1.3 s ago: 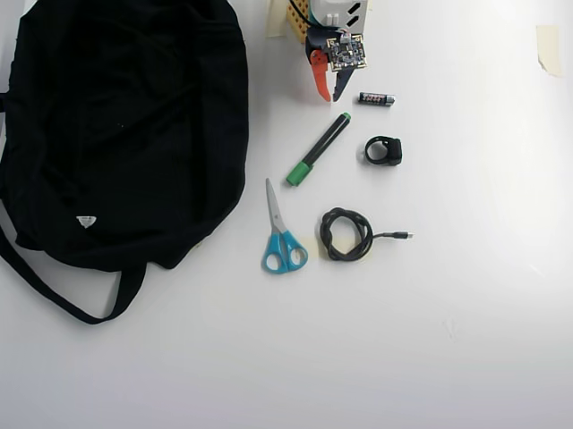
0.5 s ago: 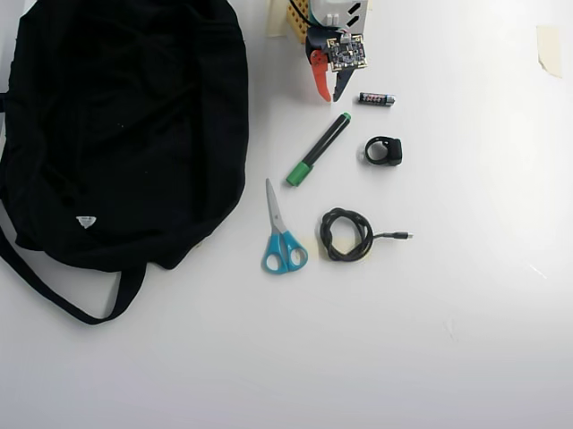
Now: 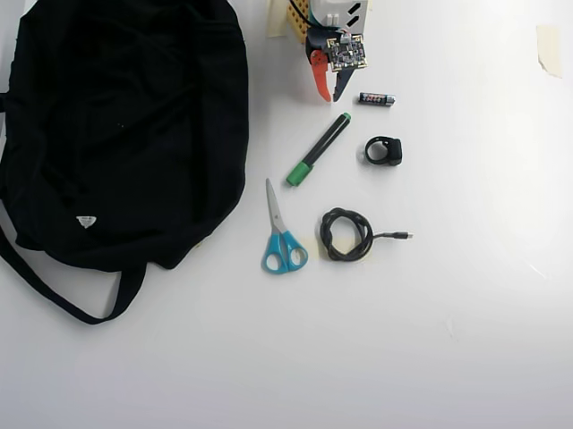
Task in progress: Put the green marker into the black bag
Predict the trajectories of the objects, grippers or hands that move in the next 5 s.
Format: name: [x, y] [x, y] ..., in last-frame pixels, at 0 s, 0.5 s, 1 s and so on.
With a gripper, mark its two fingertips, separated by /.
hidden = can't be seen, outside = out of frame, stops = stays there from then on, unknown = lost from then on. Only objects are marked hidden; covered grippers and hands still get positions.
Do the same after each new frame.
gripper: [337, 102]/[337, 102] [337, 102]/[337, 102] [339, 109]/[339, 109] [355, 135]/[354, 135] [374, 201]/[374, 201] [388, 234]/[388, 234] [377, 236]/[377, 236] [377, 239]/[377, 239] [356, 167]/[356, 167] [349, 128]/[349, 128] [349, 126]/[348, 126]

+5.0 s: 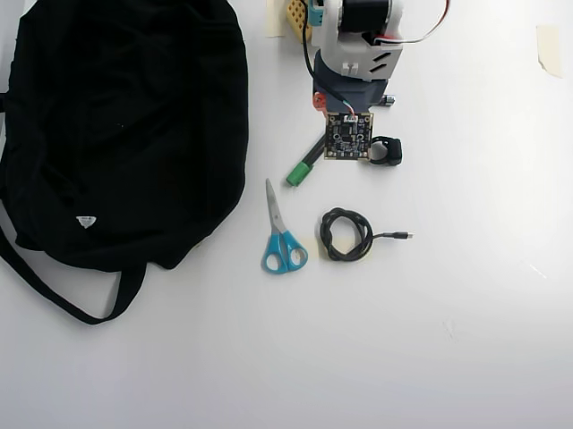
gripper: [349, 126]/[348, 126] [342, 128]/[342, 128] [355, 119]/[339, 124] [361, 129]/[345, 134] [360, 142]/[338, 148] [348, 149]/[327, 154] [344, 151]/[323, 156] [343, 150]/[323, 156] [344, 154]/[332, 157] [344, 155]/[338, 156] [345, 160]/[340, 161]

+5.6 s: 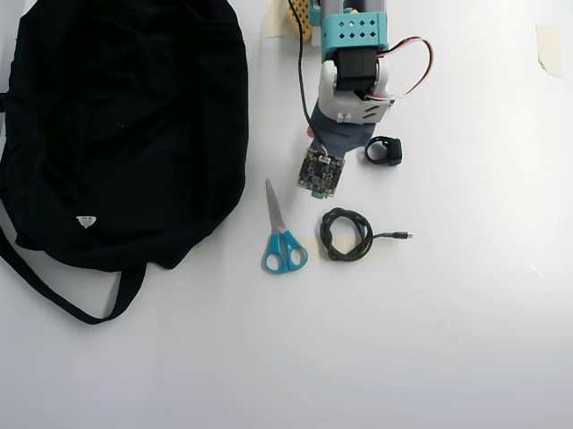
green marker: [329, 150] [329, 139] [235, 103] [164, 85] [143, 91] stops
gripper: [348, 149]/[343, 152] [341, 141]/[336, 144] [277, 132]/[271, 133] [189, 126]/[183, 124] [180, 132]/[164, 125] [324, 137]/[324, 138] [339, 104]/[339, 104] stops

